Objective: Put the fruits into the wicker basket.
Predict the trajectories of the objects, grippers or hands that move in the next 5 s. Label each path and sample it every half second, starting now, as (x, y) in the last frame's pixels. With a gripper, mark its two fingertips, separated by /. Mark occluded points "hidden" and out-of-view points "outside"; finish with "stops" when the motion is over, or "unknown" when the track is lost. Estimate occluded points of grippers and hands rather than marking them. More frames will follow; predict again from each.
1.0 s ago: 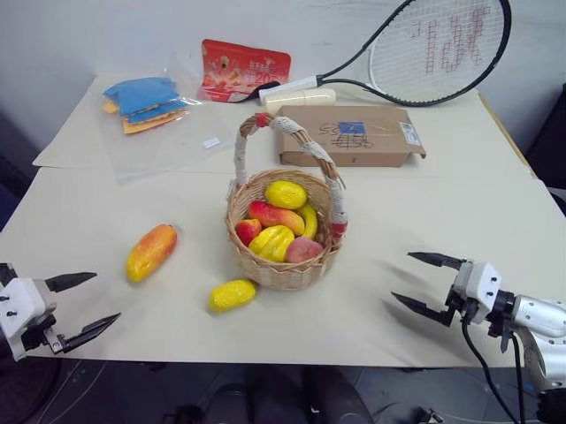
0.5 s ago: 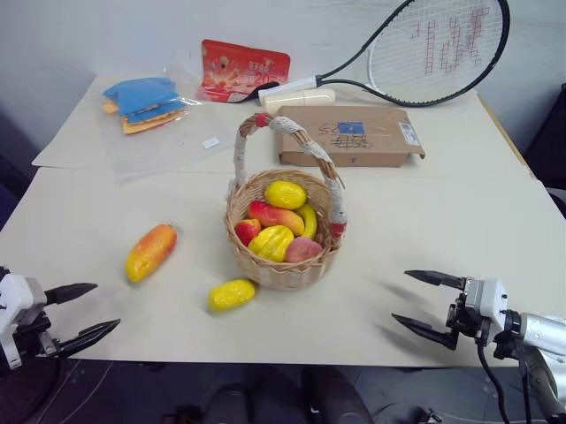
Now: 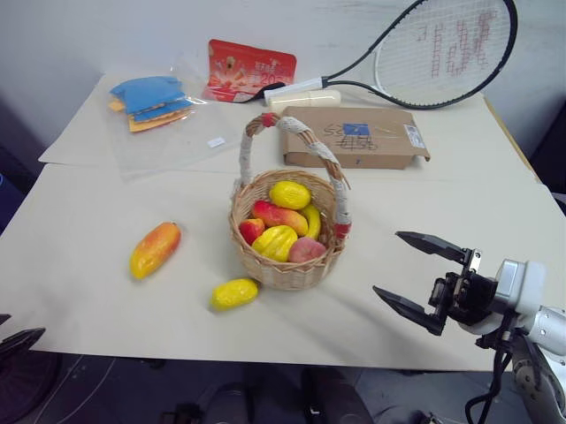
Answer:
orange-red mango: (155, 250) (158, 250) (183, 238) (267, 190) (294, 216) (304, 217) (298, 216) (306, 216) (305, 217) (311, 223) (402, 211)
yellow lemon: (234, 294) (237, 294) (239, 293) (246, 288) (240, 291) (248, 288) (215, 292) (274, 203) (272, 232) (282, 243) (370, 222)
wicker basket: (289, 216) (294, 217) (296, 217) (306, 214) (297, 214) (307, 215) (302, 214) (310, 214) (307, 213) (317, 221) (411, 208)
left gripper: (11, 315)/(46, 329) (123, 226)/(147, 248) (179, 226)/(199, 251) (252, 166)/(269, 211) (212, 180)/(224, 222) (241, 254)/(252, 291) (228, 278)/(237, 307) (287, 188)/(297, 216) (205, 210)/(213, 250) (214, 221)/(222, 263) (245, 214)/(249, 258)
right gripper: (395, 233)/(372, 286) (375, 227)/(357, 291) (377, 223)/(356, 282) (411, 208)/(381, 258) (416, 217)/(385, 264) (406, 215)/(380, 264) (400, 205)/(371, 254) (400, 213)/(371, 259) (367, 203)/(341, 248) (352, 215)/(348, 223) (455, 209)/(447, 216)

